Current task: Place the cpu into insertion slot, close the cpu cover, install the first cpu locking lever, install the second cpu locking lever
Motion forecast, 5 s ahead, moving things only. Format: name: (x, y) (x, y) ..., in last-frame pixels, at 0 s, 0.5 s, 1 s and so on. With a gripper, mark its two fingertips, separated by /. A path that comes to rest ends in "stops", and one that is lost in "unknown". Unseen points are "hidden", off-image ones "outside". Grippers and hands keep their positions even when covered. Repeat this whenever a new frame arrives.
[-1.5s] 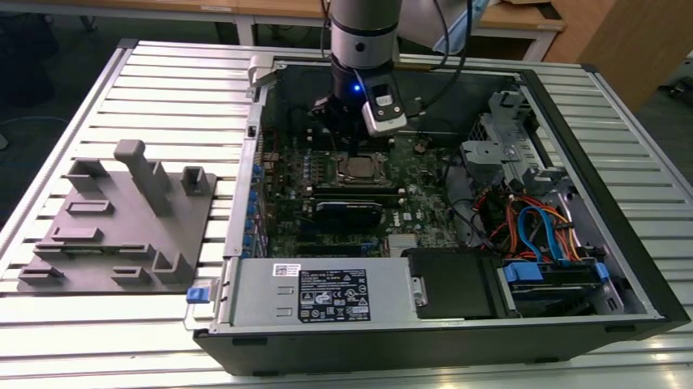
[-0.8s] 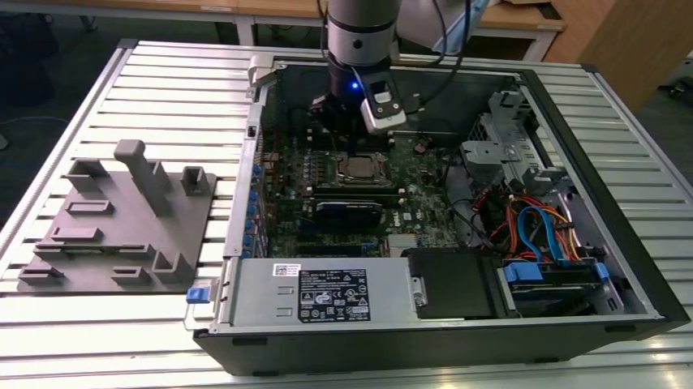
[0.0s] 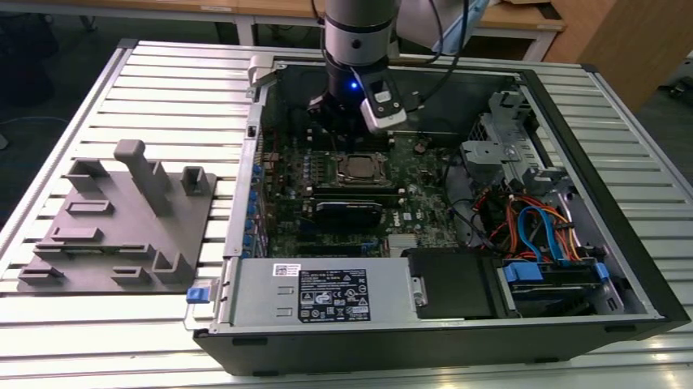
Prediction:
gripper: (350, 157)/(350, 157) (349, 157)/(349, 157) (346, 156)/(346, 156) (341, 156)/(340, 156) (339, 156)/(338, 156) (338, 156)/(338, 156) (338, 156)/(338, 156) (335, 156)/(335, 156) stops

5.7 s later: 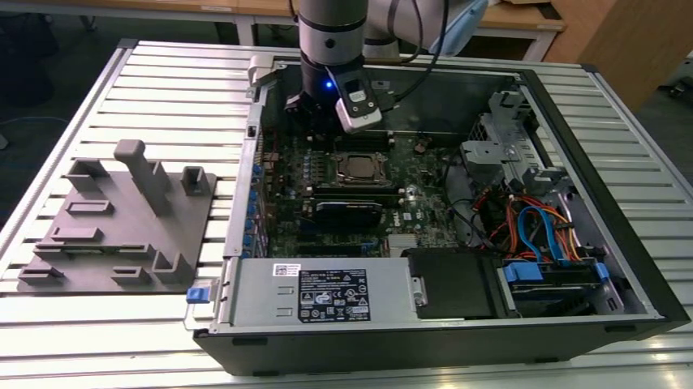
gripper: (330, 157)/(330, 157) (328, 156)/(328, 156) (327, 155)/(327, 155) (325, 155)/(325, 155) (323, 155)/(323, 155) (323, 155)/(323, 155) (322, 154)/(321, 154) (321, 150)/(321, 150) (321, 145)/(321, 145) (321, 142)/(321, 142) (324, 139)/(324, 139)

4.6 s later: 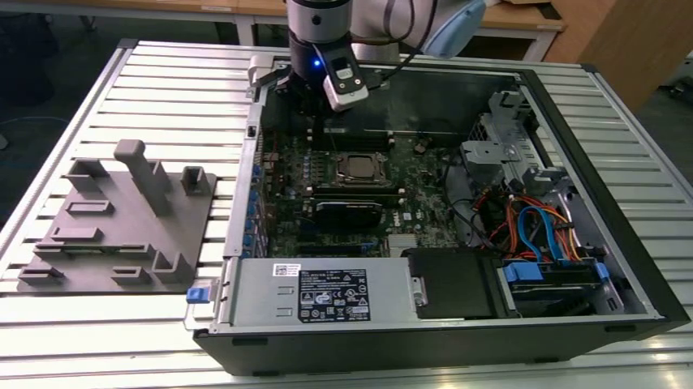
metal cpu locking lever: (331, 140) (332, 140) (333, 140) (334, 140) (334, 140) (336, 140) (338, 140) (340, 141) (342, 141) stops
gripper: (322, 140)/(321, 140) (325, 139)/(325, 139) (326, 139)/(326, 139) (327, 139)/(326, 139) (328, 139)/(328, 139) (331, 139)/(331, 139) (334, 139)/(334, 139) (338, 139)/(338, 139) (342, 139)/(341, 139) (345, 139)/(345, 139) (351, 139)/(351, 139)

